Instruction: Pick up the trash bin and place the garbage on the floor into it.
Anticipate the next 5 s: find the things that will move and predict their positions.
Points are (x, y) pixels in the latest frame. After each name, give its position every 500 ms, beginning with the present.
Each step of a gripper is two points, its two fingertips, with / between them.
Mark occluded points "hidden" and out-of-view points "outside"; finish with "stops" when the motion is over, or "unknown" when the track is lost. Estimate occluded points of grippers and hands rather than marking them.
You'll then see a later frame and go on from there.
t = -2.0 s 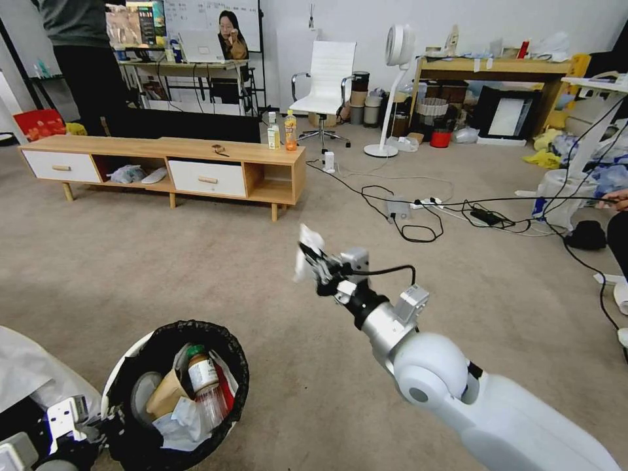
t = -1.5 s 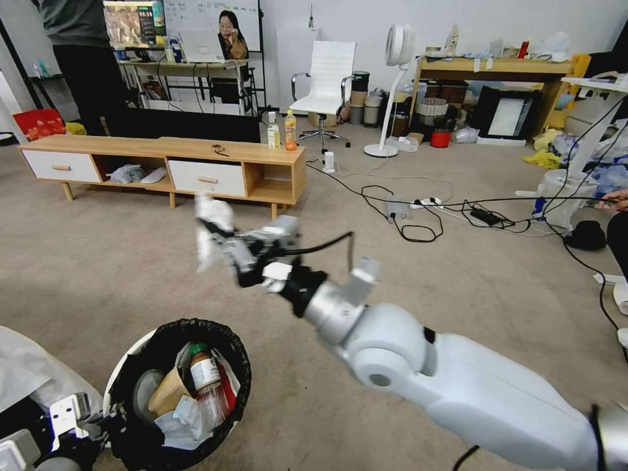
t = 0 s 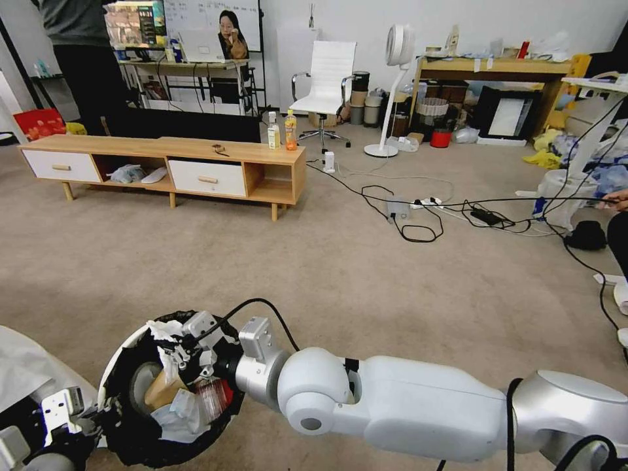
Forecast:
crumpled white tissue: (168, 346) (176, 362) (187, 367) (192, 368) (192, 392) (192, 407) (190, 410) (190, 413) (193, 413) (197, 413) (199, 415)
robot's left gripper: (119, 390)/(120, 389) (122, 391)/(123, 390) (122, 390)/(123, 390) (121, 391)/(122, 391) (122, 393)/(123, 392) (121, 395)/(122, 394) (116, 397)/(117, 396) (107, 401)/(109, 400) (117, 397)/(118, 397) (122, 395)/(123, 394) (125, 393)/(126, 393)
robot's right gripper: (159, 343)/(159, 343) (167, 359)/(166, 360) (181, 367)/(179, 369) (198, 354)/(173, 376) (211, 344)/(167, 384) (230, 300)/(184, 333) (301, 212)/(254, 226) (477, 146)/(426, 142) (544, 232)/(476, 231) (537, 287)/(468, 284) (527, 310)/(460, 305)

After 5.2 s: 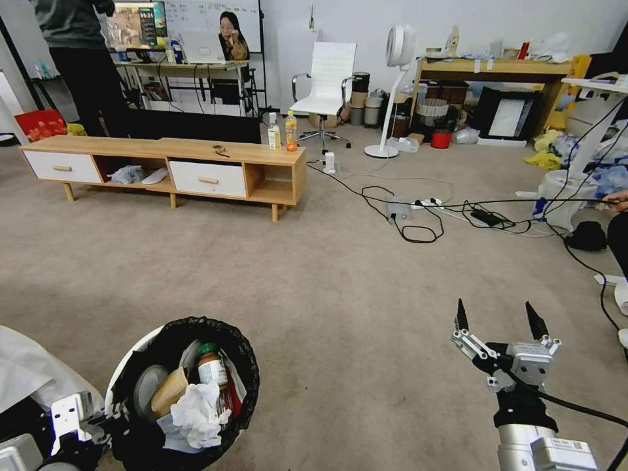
robot's right gripper: (528, 310)/(461, 305) (524, 309)/(458, 305) (524, 309)/(458, 305) (522, 309)/(457, 306) (522, 309)/(457, 305) (521, 310)/(457, 306) (519, 311)/(455, 306) (520, 311)/(457, 306) (516, 308)/(454, 304) stops

